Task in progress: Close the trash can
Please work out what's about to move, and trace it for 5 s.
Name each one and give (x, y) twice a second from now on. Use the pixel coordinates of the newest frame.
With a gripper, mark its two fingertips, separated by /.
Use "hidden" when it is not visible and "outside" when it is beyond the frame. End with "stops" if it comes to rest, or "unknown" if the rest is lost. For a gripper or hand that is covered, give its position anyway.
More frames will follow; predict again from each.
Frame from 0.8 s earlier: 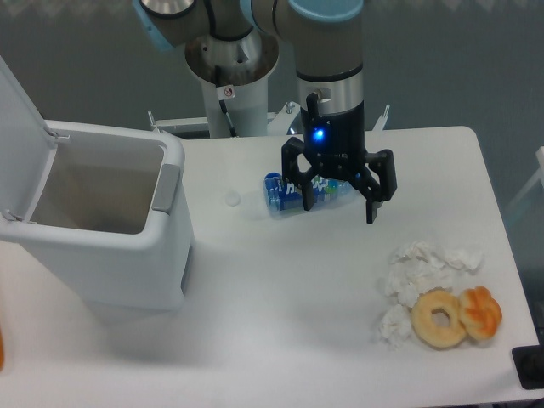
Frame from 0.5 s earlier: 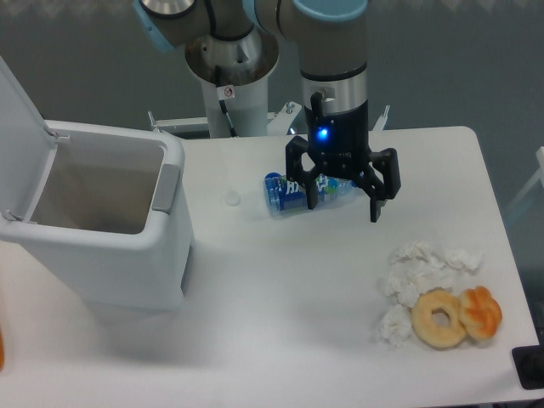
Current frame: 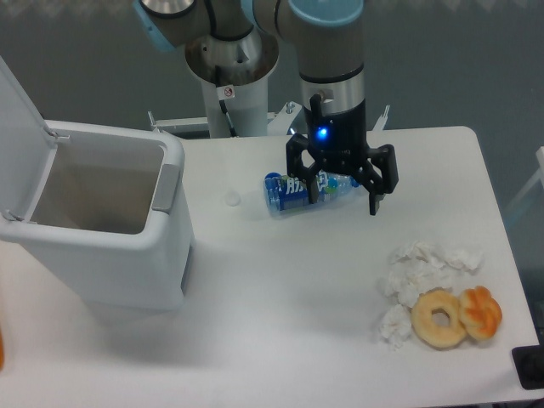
gripper: (373, 212)/(318, 201) (357, 205)/(306, 193) (351, 204)/(299, 194) (321, 199)/(261, 197) (252, 176)/(183, 171) (158, 160)/(83, 141) (77, 114)/outside outside outside outside outside

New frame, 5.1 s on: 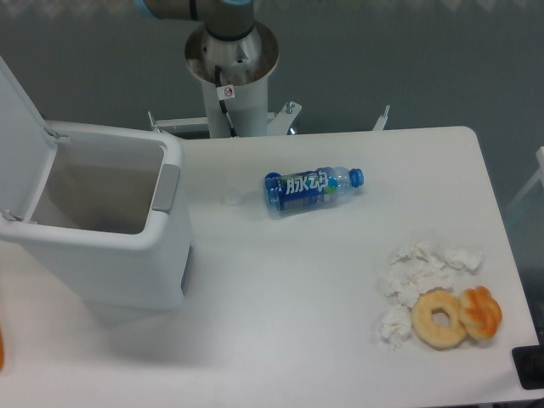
white trash can lid: (12, 140) (12, 140) (12, 140) (19, 140) (33, 148) (47, 157) (61, 165) (68, 169) (75, 173) (82, 178) (84, 180)
gripper: outside outside outside outside outside (57, 146)/outside (81, 157)/(14, 129) (108, 166)/(43, 142) (121, 174)/(58, 151) (124, 180)/(62, 158) (134, 190)/(74, 170)

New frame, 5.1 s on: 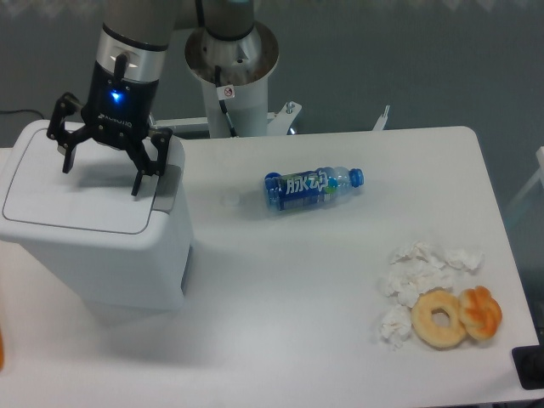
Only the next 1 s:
gripper: (135, 191)/(74, 170) (138, 191)/(77, 170) (179, 174)/(111, 156)

